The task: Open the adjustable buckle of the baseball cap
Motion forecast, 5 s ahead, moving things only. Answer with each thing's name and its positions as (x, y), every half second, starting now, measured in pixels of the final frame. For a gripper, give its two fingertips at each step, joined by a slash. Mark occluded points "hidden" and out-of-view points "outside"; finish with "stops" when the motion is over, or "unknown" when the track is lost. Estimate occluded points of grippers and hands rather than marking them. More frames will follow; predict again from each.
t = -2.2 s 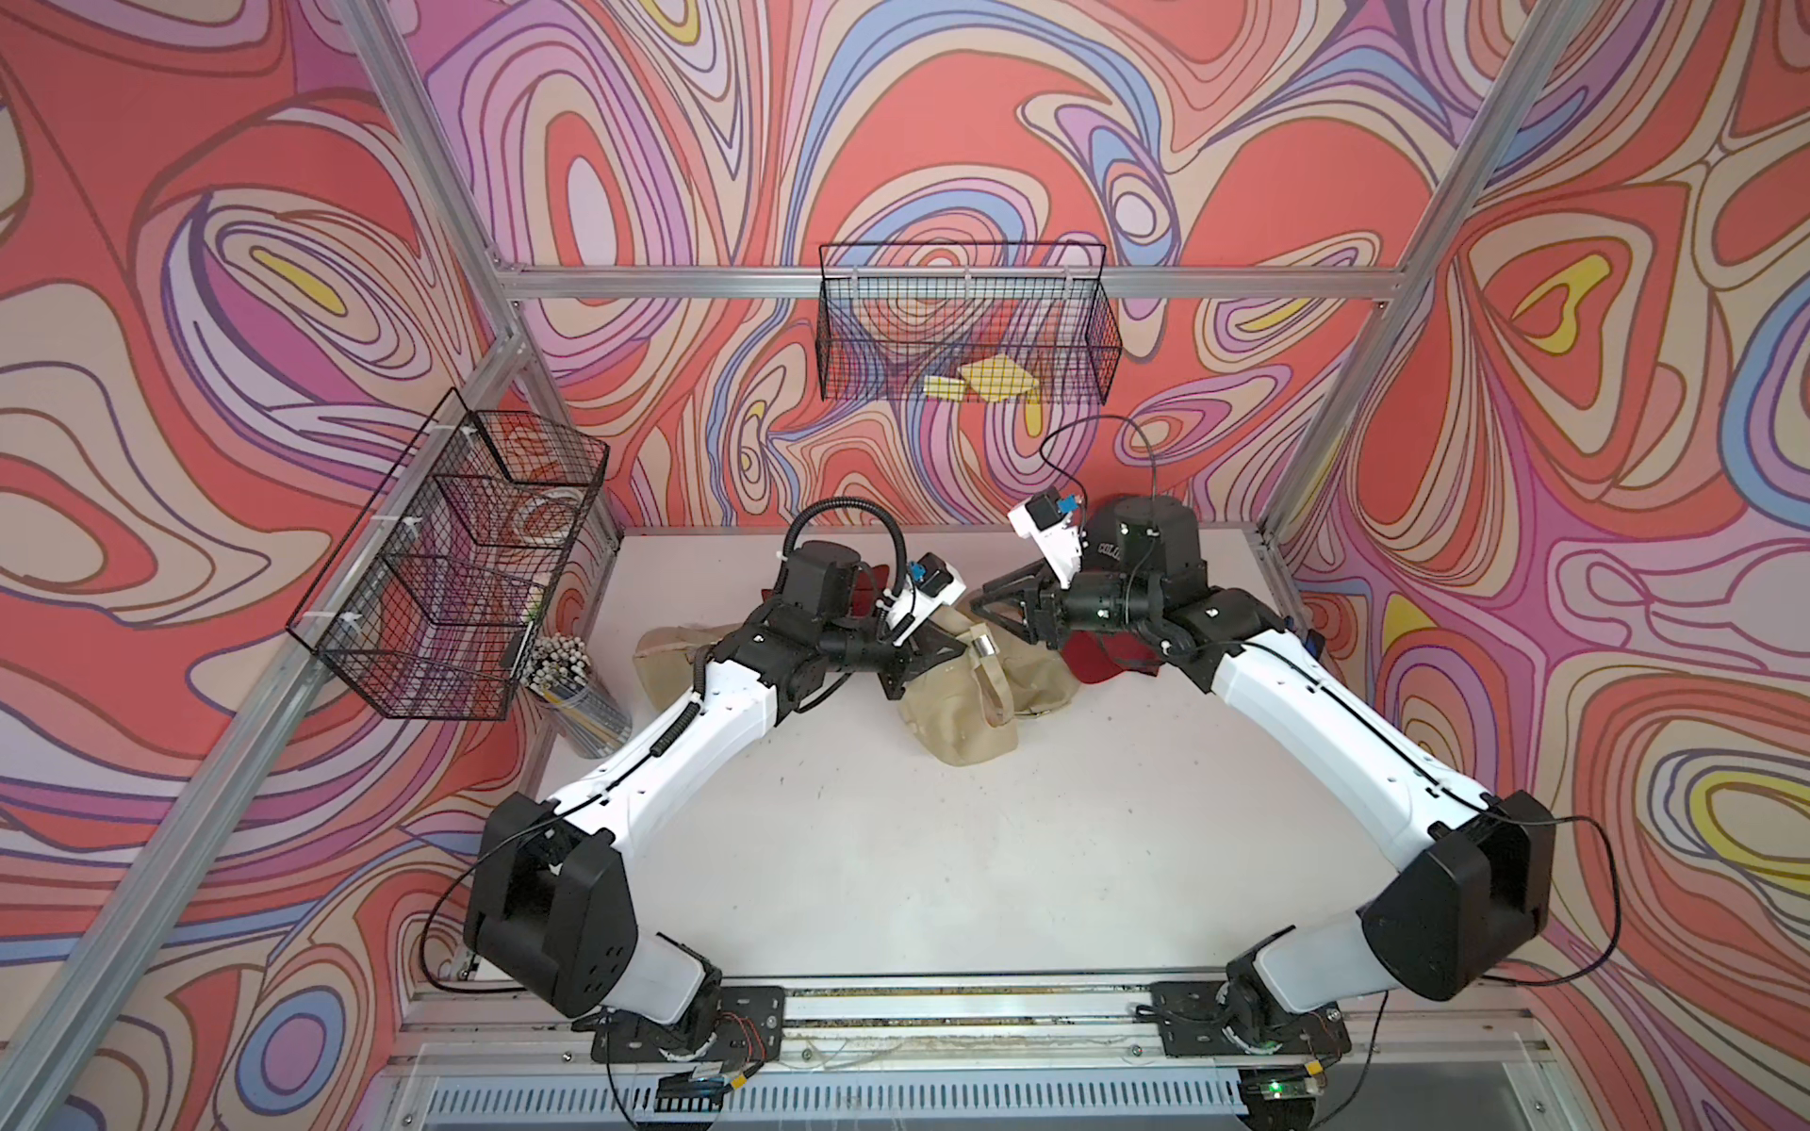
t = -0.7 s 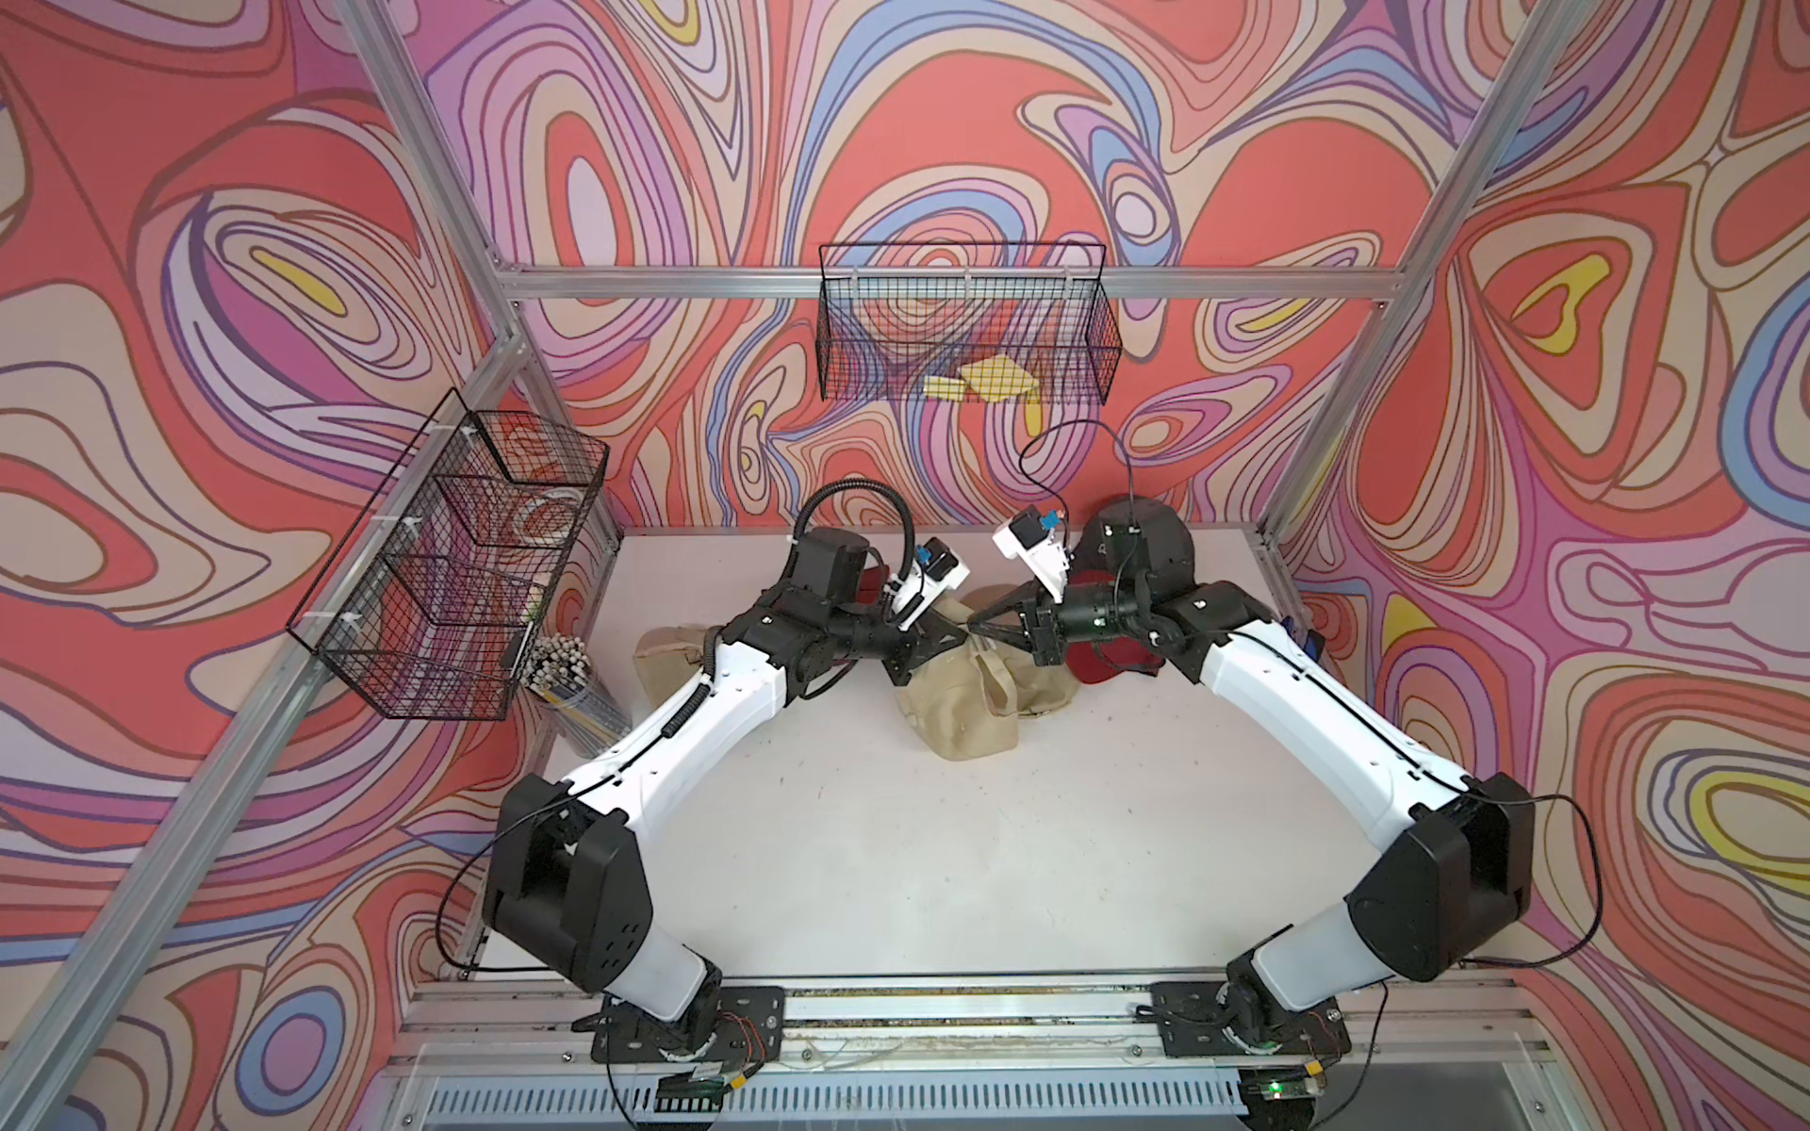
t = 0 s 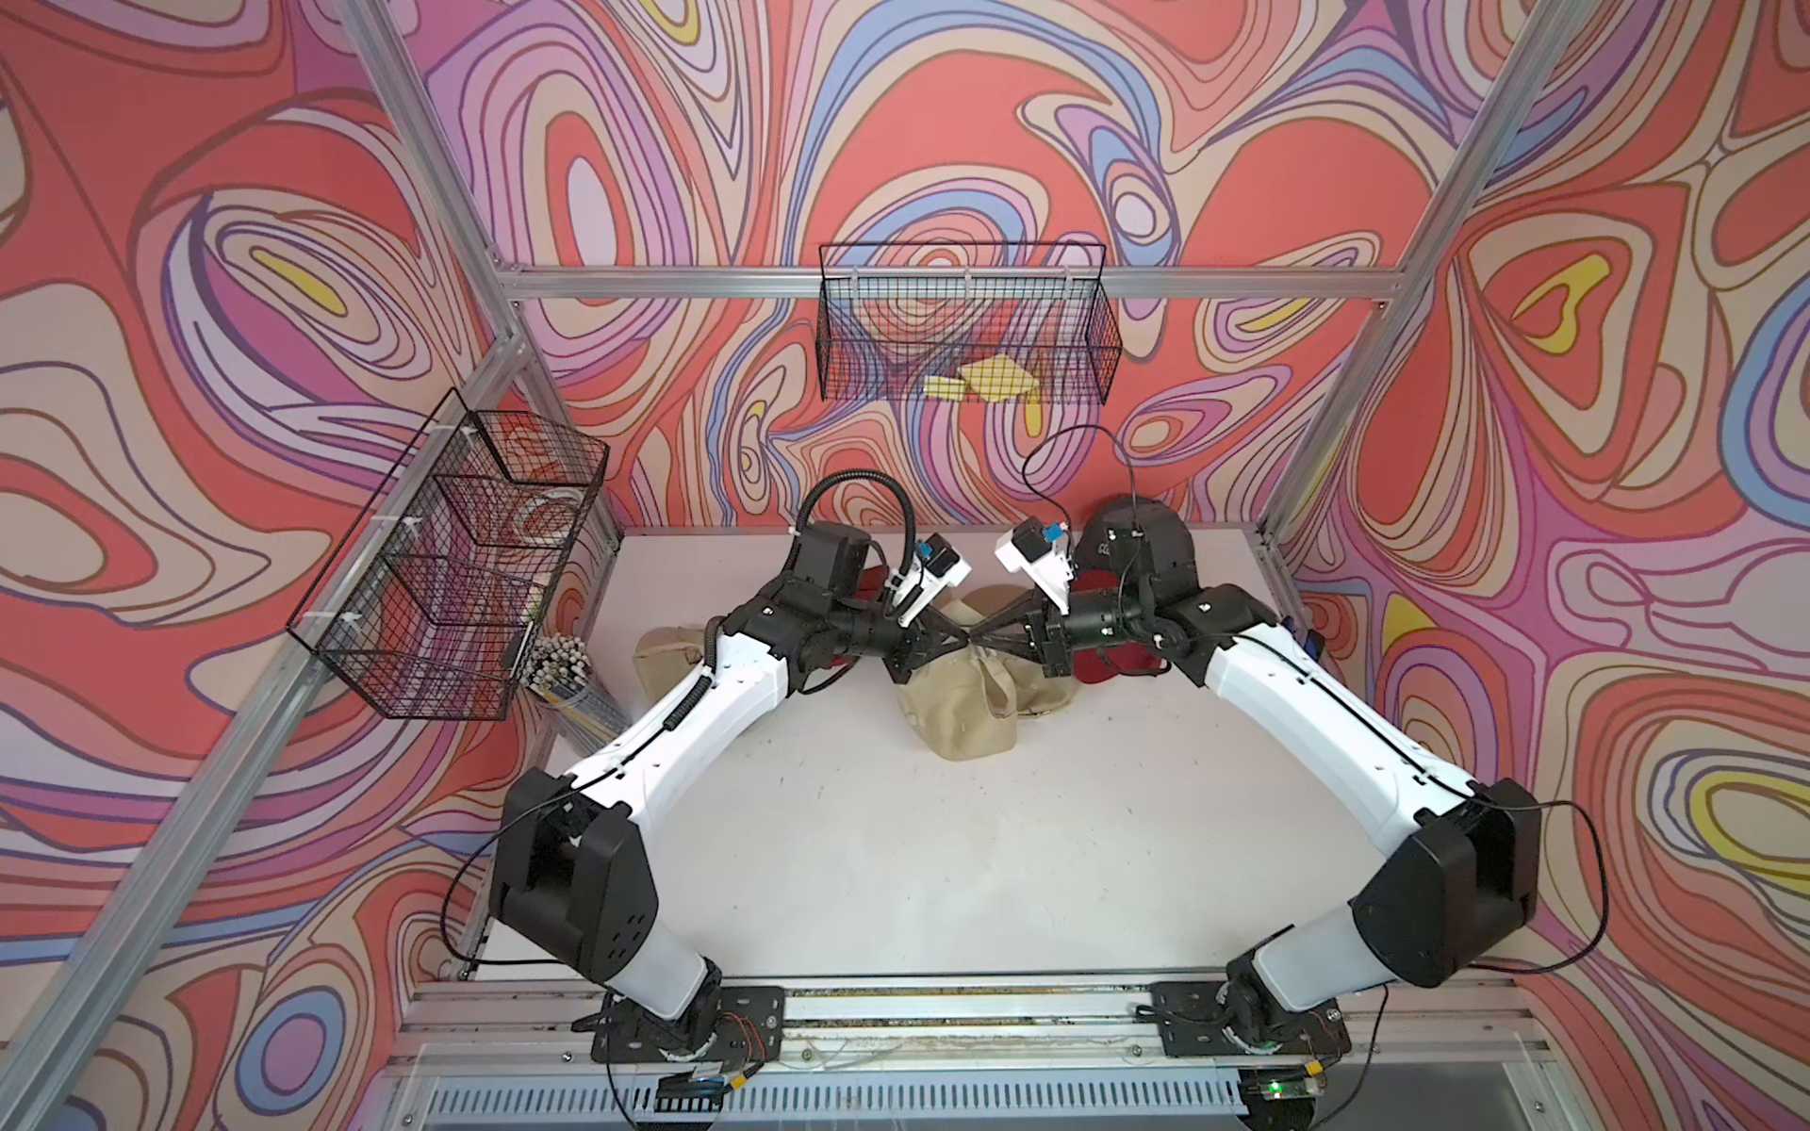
robot's left gripper: (965, 637)/(966, 639) (957, 636)/(958, 637) (934, 623)/(936, 624) (936, 620)/(937, 621) (938, 619)/(939, 620) (924, 607)/(944, 629) (905, 602)/(929, 637) (912, 604)/(932, 649) (923, 611)/(940, 658) stops
robot's right gripper: (971, 638)/(972, 637) (972, 642)/(972, 641) (971, 625)/(987, 601) (962, 642)/(977, 622) (959, 646)/(964, 639) (962, 640)/(962, 639) (960, 639)/(960, 639) stops

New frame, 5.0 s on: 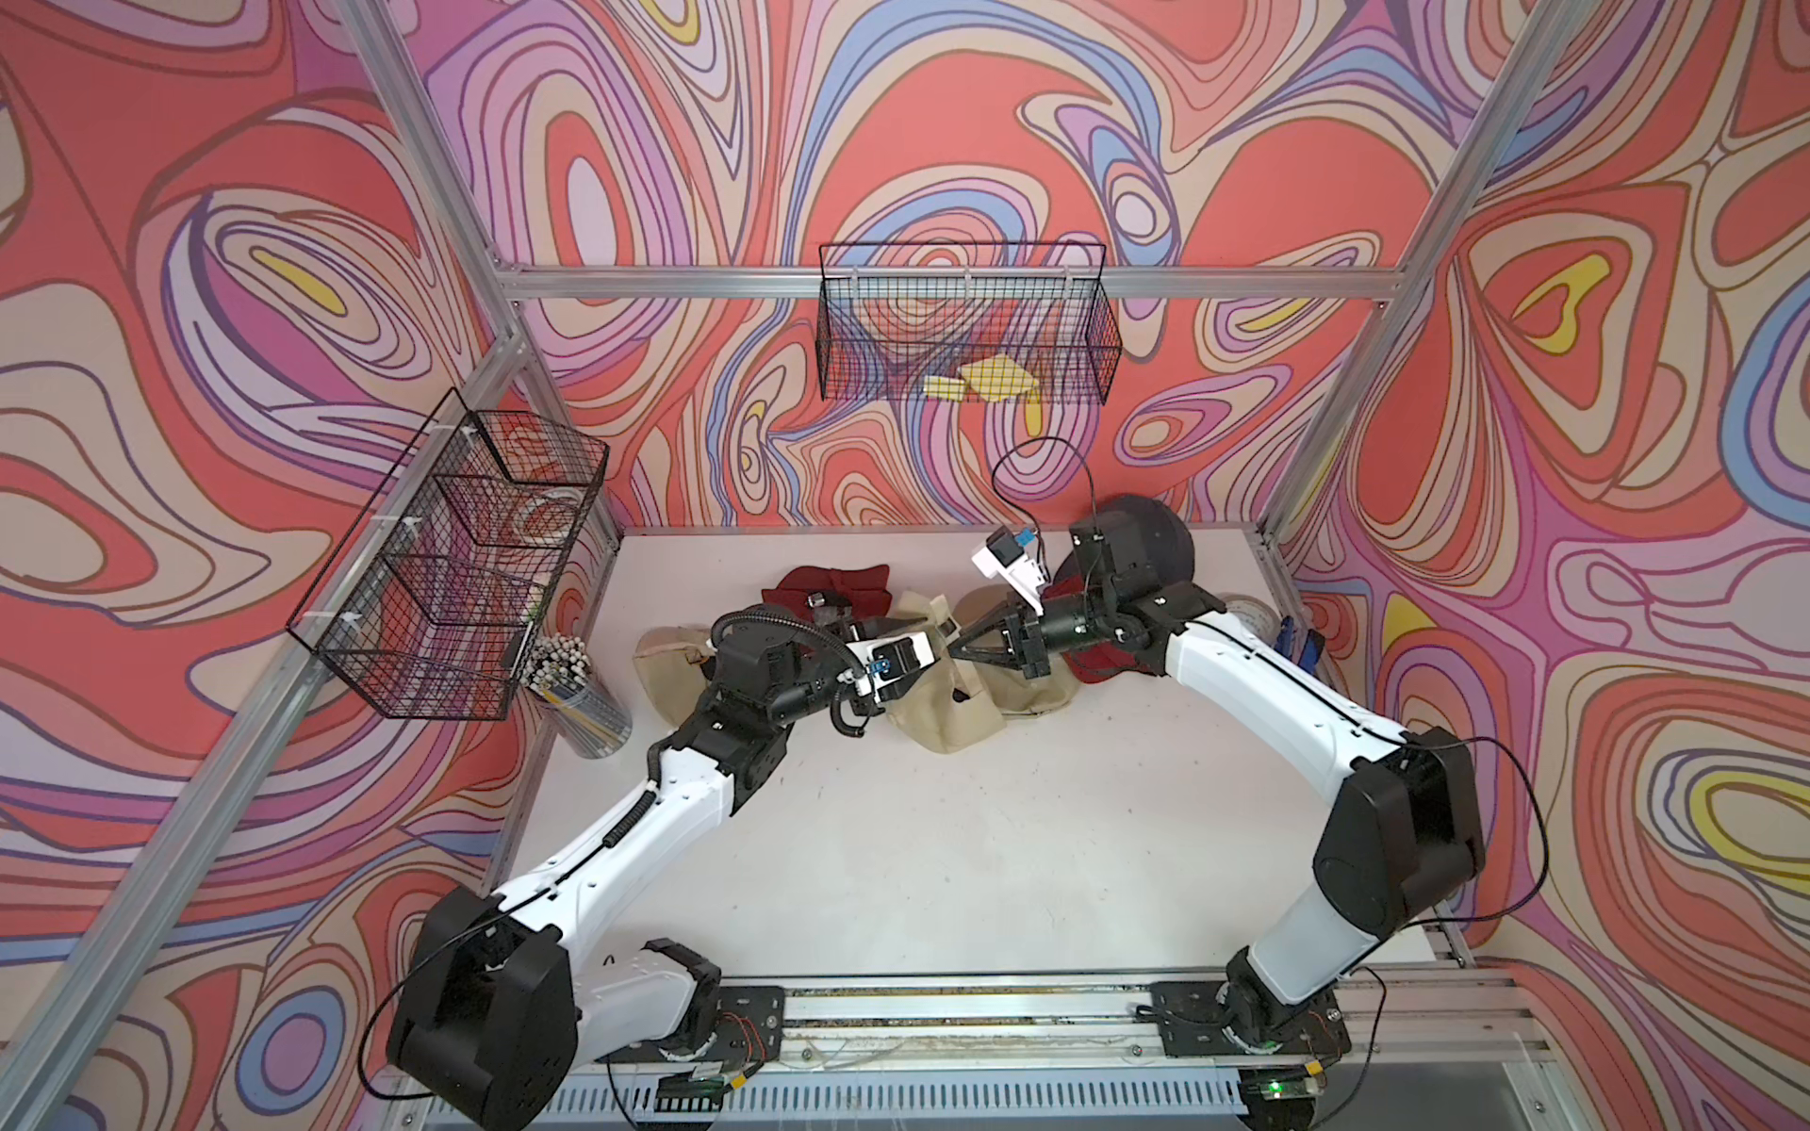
tan baseball cap: (942, 679) (942, 681) (939, 684) (940, 694) (941, 703) (942, 713) (915, 690) (895, 661) (850, 663) (806, 692) (778, 707)
robot's left gripper: (926, 621)/(938, 657) (939, 639)/(948, 672) (938, 634)/(947, 668) (936, 628)/(947, 662) (943, 642)/(944, 644) (940, 638)/(941, 641) (917, 608)/(919, 611) (892, 578)/(894, 580) (846, 558)/(848, 560) (809, 602)/(812, 603) (748, 613)/(773, 621)
robot's right gripper: (951, 650)/(951, 649) (951, 654)/(951, 654) (950, 657)/(950, 656) (950, 664)/(950, 663) (946, 664)/(946, 664) (946, 663)/(946, 662) (951, 664)/(951, 663) (949, 670)/(965, 635) (971, 617)/(1005, 585) stops

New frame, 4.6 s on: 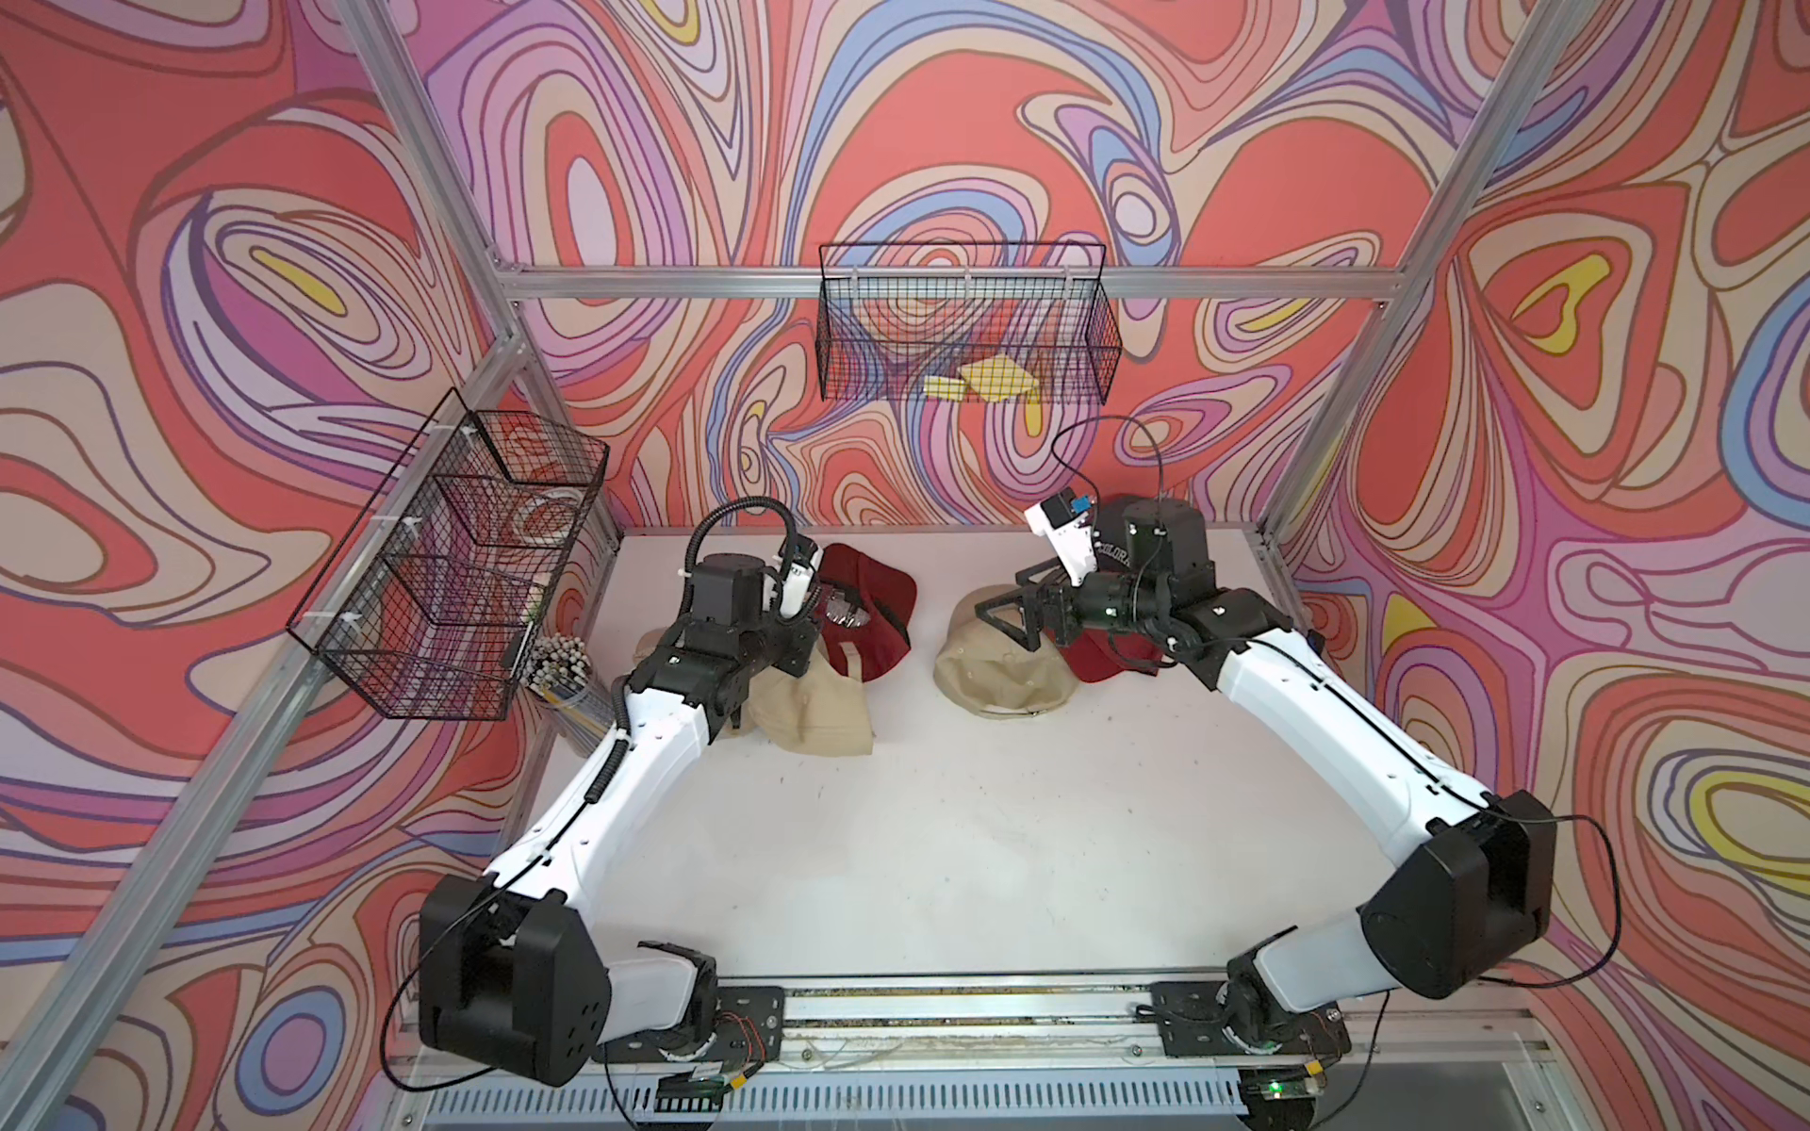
tan baseball cap: (803, 698) (772, 710) (786, 746) stops
robot's left gripper: (804, 611)/(807, 612) (741, 612)/(778, 623) (799, 592)/(834, 598) (924, 649)/(960, 675) (962, 642)/(981, 687) (989, 623)/(995, 672) (987, 619)/(989, 666) (995, 624)/(995, 657) (995, 651)/(995, 652) (998, 660)/(998, 662) (963, 616)/(997, 651)
robot's right gripper: (979, 608)/(1017, 580) (980, 608)/(1018, 582) (981, 615)/(1023, 595) (1022, 656)/(1073, 647) (1074, 640)/(1120, 651) (1074, 639)/(1116, 651) (1088, 635)/(1127, 652) (1094, 634)/(1131, 653) (1094, 633)/(1129, 651) (1102, 631)/(1139, 651) (1073, 652)/(1113, 664)

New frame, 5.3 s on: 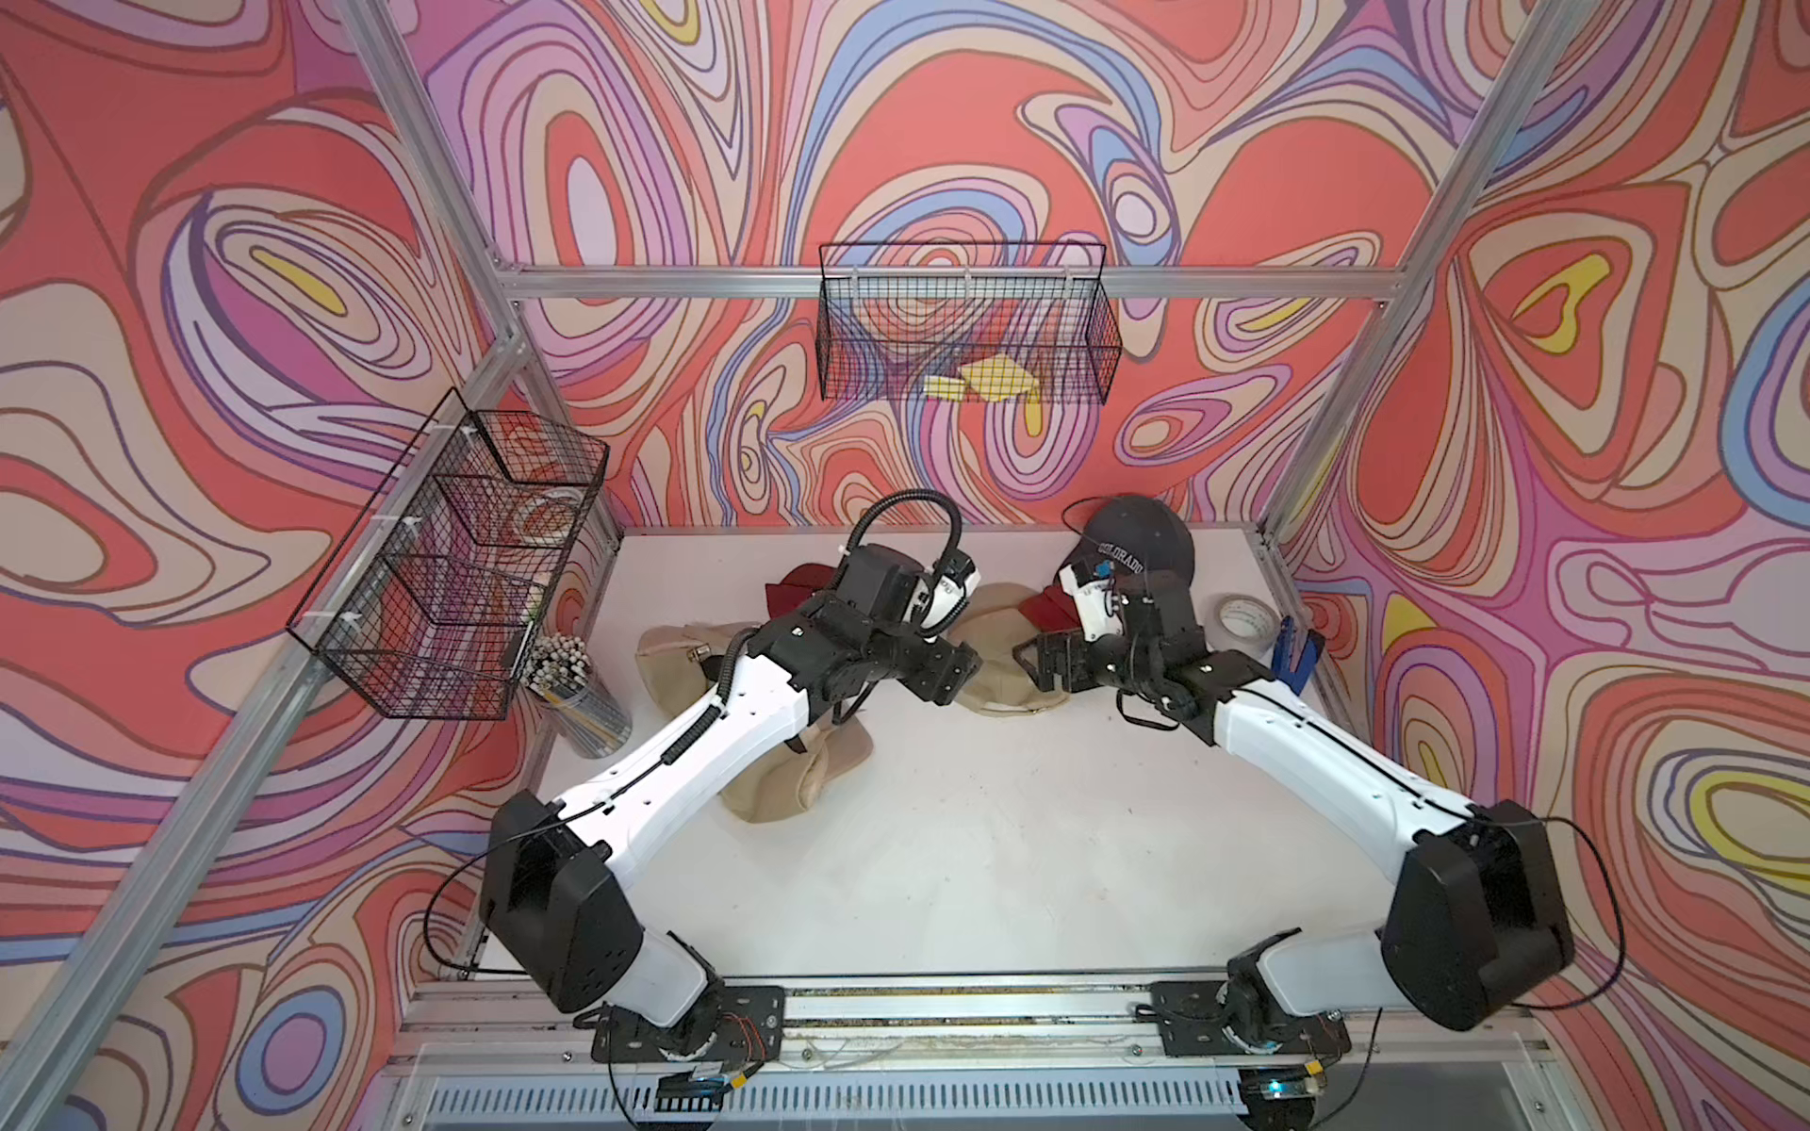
beige baseball cap: (1004, 653) (995, 653) (978, 653) (964, 654) (960, 659) (956, 664) (966, 661) (947, 623) (950, 607) stops
robot's left gripper: (934, 631)/(979, 664) (916, 619)/(966, 647) (896, 627)/(944, 651) (883, 618)/(933, 642) (894, 613)/(937, 645) (915, 614)/(954, 645) (943, 622)/(945, 623) (886, 588)/(888, 589) (894, 589)/(896, 588) (903, 594)/(904, 594) (908, 594)/(909, 593)
robot's right gripper: (1015, 653)/(1067, 643) (982, 679)/(1035, 643) (1003, 651)/(1031, 631) (999, 616)/(1001, 614) (979, 614)/(981, 613) (977, 620)/(979, 618) (969, 632)/(997, 615) (1033, 612)/(1068, 608) (1031, 614)/(1048, 615) (1029, 611)/(1033, 610) (1025, 606)/(1033, 605)

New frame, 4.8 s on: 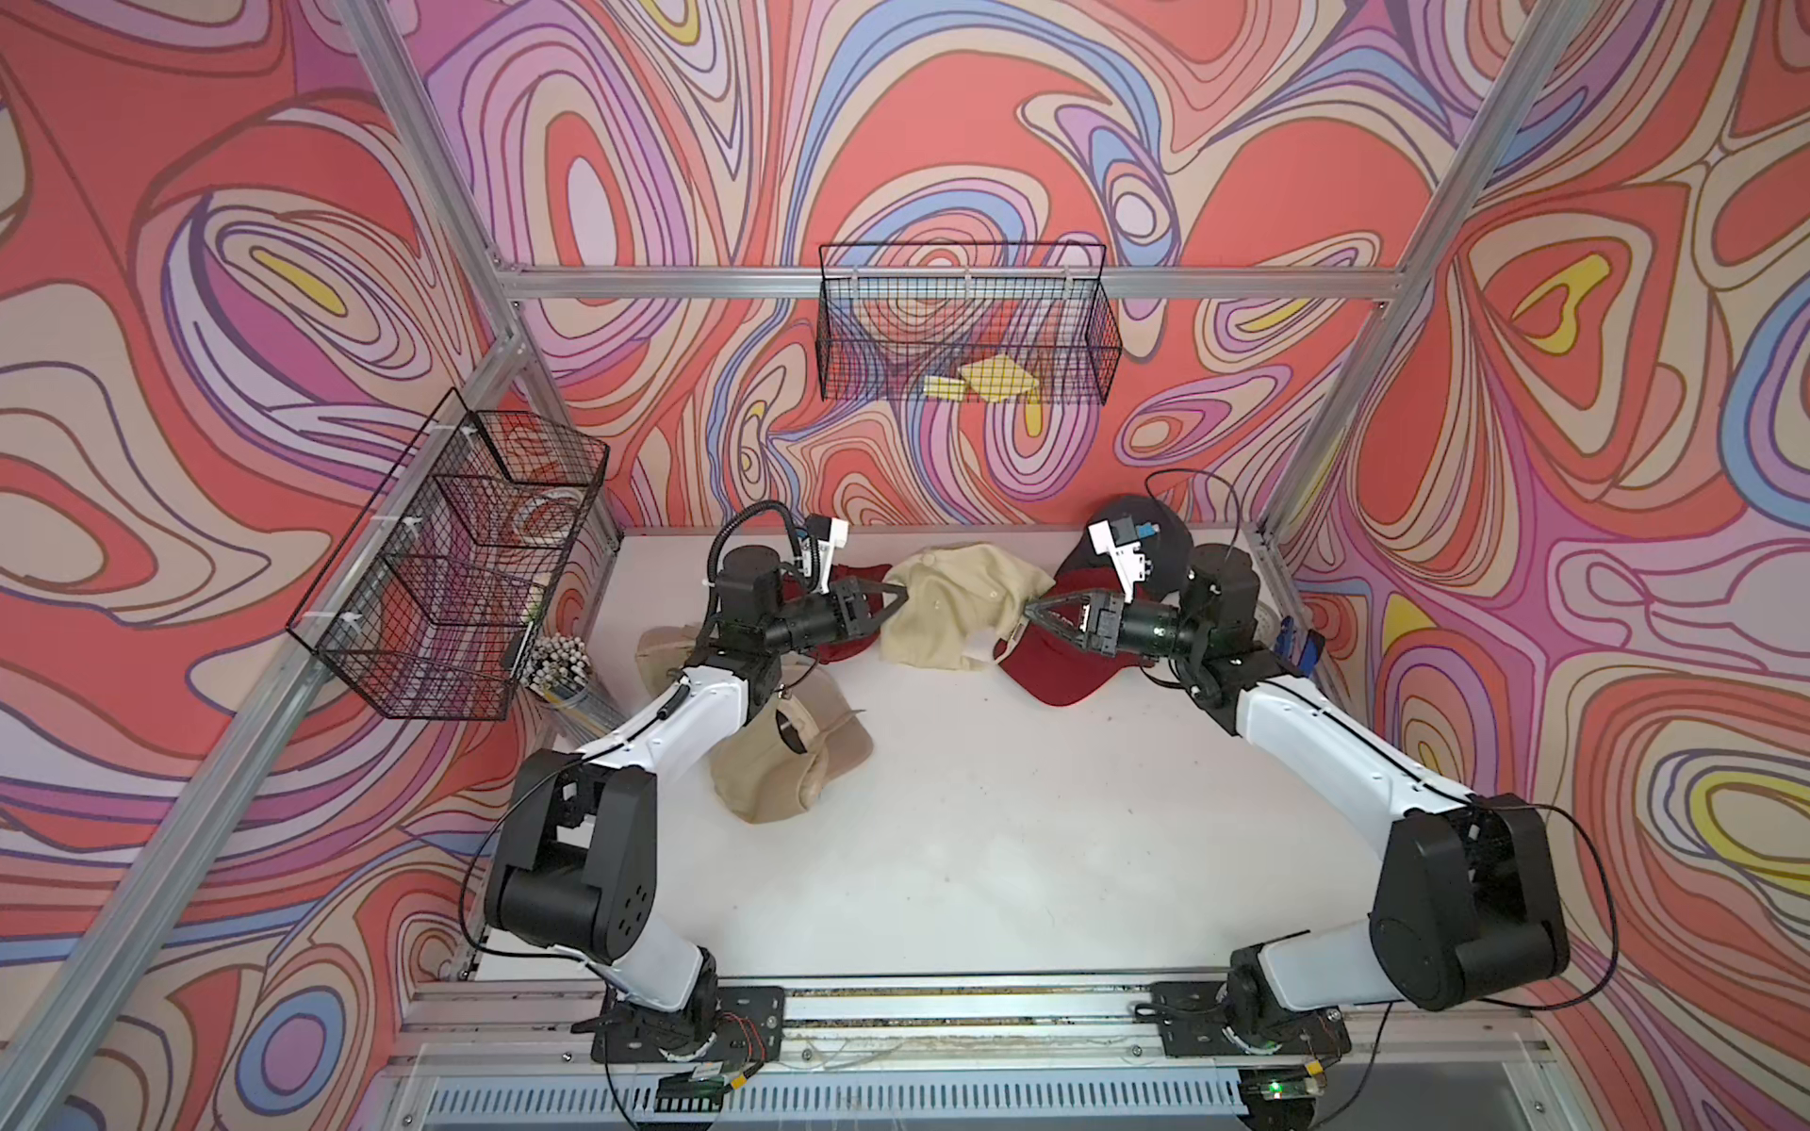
beige baseball cap: (961, 605) (966, 600) (1000, 625) (1006, 627) (1014, 635) (986, 671) (959, 693) (959, 704) (939, 690) stops
robot's left gripper: (906, 594)/(907, 594) (910, 587)/(911, 587) (902, 600)/(910, 599) (886, 596)/(911, 602) (900, 579)/(926, 606) (932, 597)/(954, 638) (938, 612)/(958, 651) (951, 633)/(957, 645) (951, 625)/(952, 626) stops
robot's right gripper: (1026, 607)/(1034, 606) (1024, 608)/(1032, 609) (1032, 595)/(1032, 595) (1031, 569)/(1032, 569) (1017, 580)/(1018, 580) (979, 624)/(980, 623) (968, 635)/(968, 633) (965, 637)/(965, 635) (963, 622)/(973, 606) (964, 592)/(982, 579) (948, 593)/(973, 583)

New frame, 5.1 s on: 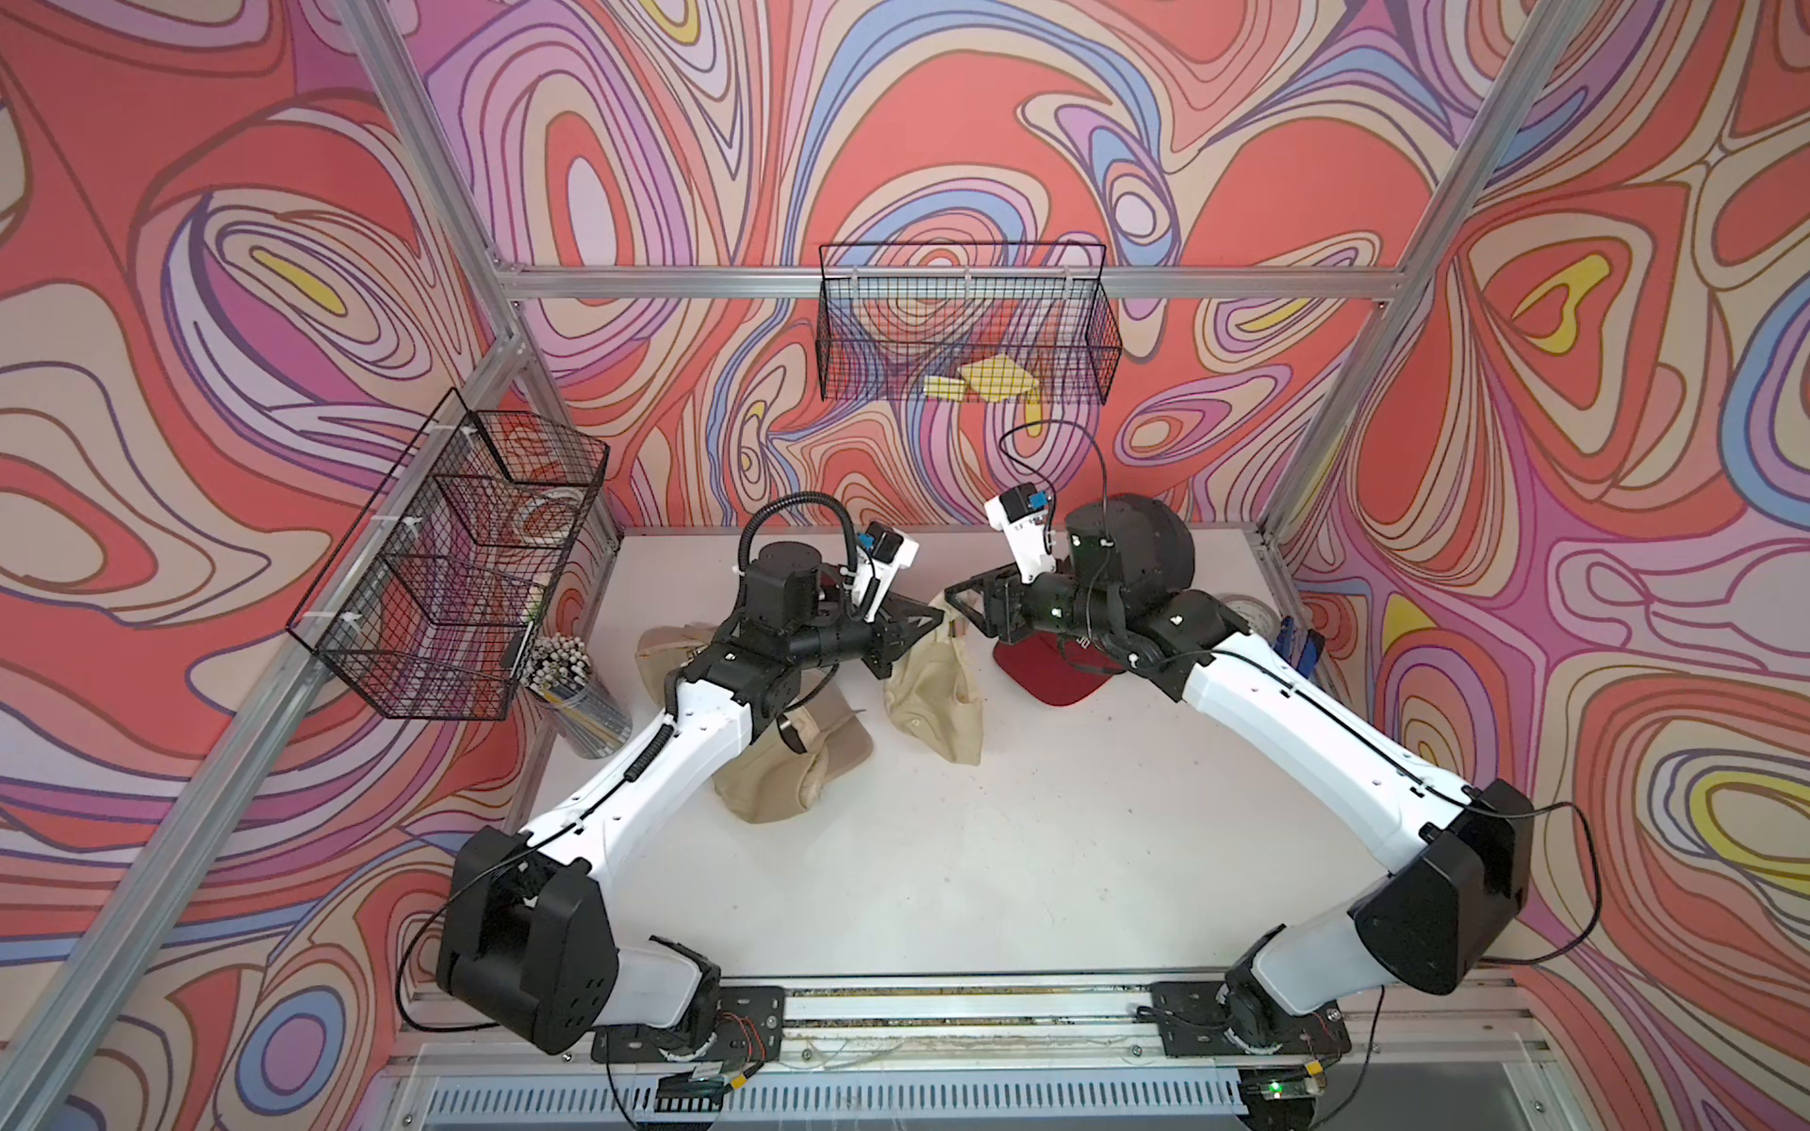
robot's left gripper: (942, 614)/(943, 616) (939, 615)/(940, 616) (934, 615)/(935, 616) (931, 615)/(933, 615) (929, 613)/(930, 614) (925, 611)/(926, 612) (924, 611)/(926, 612) (904, 604)/(905, 605) (898, 604)/(899, 605) (903, 601)/(904, 601) (916, 603)/(918, 603)

